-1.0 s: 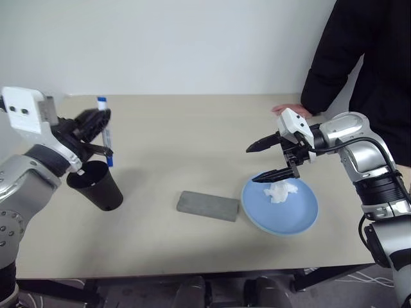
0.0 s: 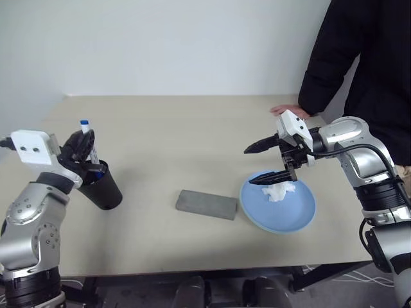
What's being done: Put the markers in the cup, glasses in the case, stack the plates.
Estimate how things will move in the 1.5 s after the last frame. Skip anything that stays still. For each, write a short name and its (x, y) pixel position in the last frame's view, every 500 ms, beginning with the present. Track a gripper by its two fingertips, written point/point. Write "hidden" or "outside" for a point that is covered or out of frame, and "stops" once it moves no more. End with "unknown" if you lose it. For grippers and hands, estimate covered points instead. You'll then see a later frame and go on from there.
white marker with blue cap: (92, 151) (96, 169) (97, 186) (96, 187)
left gripper: (82, 131)/(92, 130) (81, 140)/(101, 141) (67, 139)/(100, 148) (58, 131)/(86, 151)
right gripper: (244, 152)/(249, 182) (244, 152)/(250, 183) (253, 148)/(255, 177) (266, 143)/(263, 170)

